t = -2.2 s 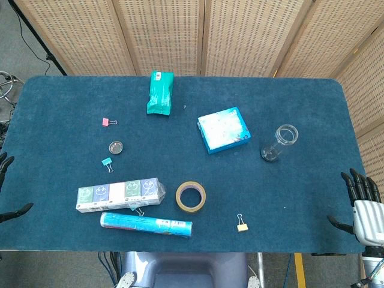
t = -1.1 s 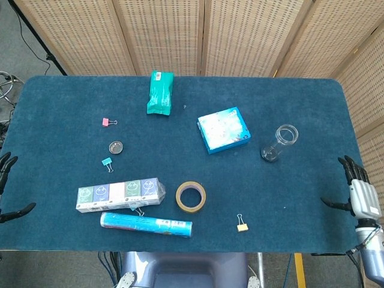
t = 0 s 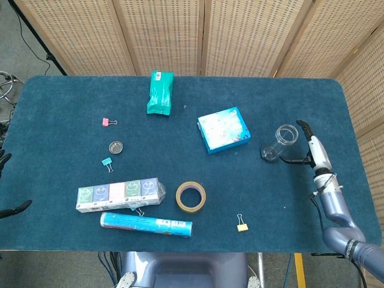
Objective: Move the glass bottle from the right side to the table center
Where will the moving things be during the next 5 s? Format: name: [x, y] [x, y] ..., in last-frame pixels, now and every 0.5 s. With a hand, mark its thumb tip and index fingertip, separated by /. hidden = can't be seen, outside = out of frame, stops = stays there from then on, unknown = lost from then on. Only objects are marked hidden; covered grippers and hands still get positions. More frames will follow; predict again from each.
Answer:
clear glass bottle: [279, 143] [279, 143] [279, 143] [277, 144] [263, 143] [217, 144] [176, 154] [173, 157] stops
left robot hand: [32, 201]/[11, 155] [31, 201]/[10, 155] [30, 200]/[9, 154] [29, 201]/[7, 154] [28, 201]/[5, 154] [23, 202]/[1, 154] [15, 201]/[0, 155] [12, 201]/[0, 154] [13, 201]/[0, 154] stops
right robot hand: [280, 157]/[297, 122] [274, 154]/[290, 120] [270, 152]/[283, 124] [268, 152]/[278, 132] [254, 153]/[264, 131] [210, 157]/[215, 129] [171, 168]/[173, 139] [170, 170]/[169, 141] [172, 166]/[170, 137] [182, 166]/[179, 138] [197, 169]/[192, 141]

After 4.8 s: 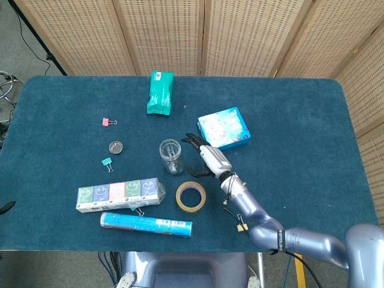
small round metal strainer: [116, 148] [116, 148] [116, 148] [116, 148] [116, 148] [116, 148] [116, 148] [116, 148] [118, 142] [132, 143] [156, 145]
left robot hand: [16, 202]/[0, 155] [16, 201]/[0, 154] [32, 193]/[14, 146] [79, 153]/[80, 127] [102, 147]/[104, 133] [112, 147]/[115, 140] [113, 149]/[116, 144] [113, 148]/[116, 145] [115, 142]/[118, 139] [129, 142]/[133, 140] [153, 143]/[157, 141]
right robot hand: [187, 167]/[182, 140] [211, 172]/[206, 143] [298, 191]/[298, 153] [329, 206]/[338, 167] [331, 204]/[340, 165] [330, 203]/[341, 164] [330, 203]/[342, 164] [330, 203]/[342, 164] [329, 204]/[341, 164] [329, 204]/[341, 164] [332, 203]/[345, 163]

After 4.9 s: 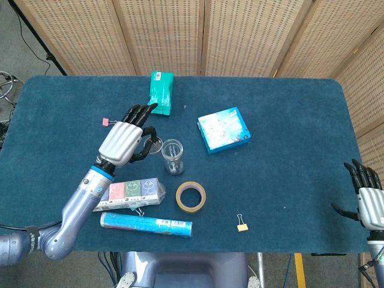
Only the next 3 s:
small round metal strainer: [153, 145] [166, 145] [171, 147] [172, 147] stops
left robot hand: [150, 143]/[154, 141] [164, 144]/[168, 142] [168, 145]/[171, 143] [169, 146]/[172, 144] [169, 147]/[177, 138] [155, 140]/[166, 115] [90, 163]/[84, 116]

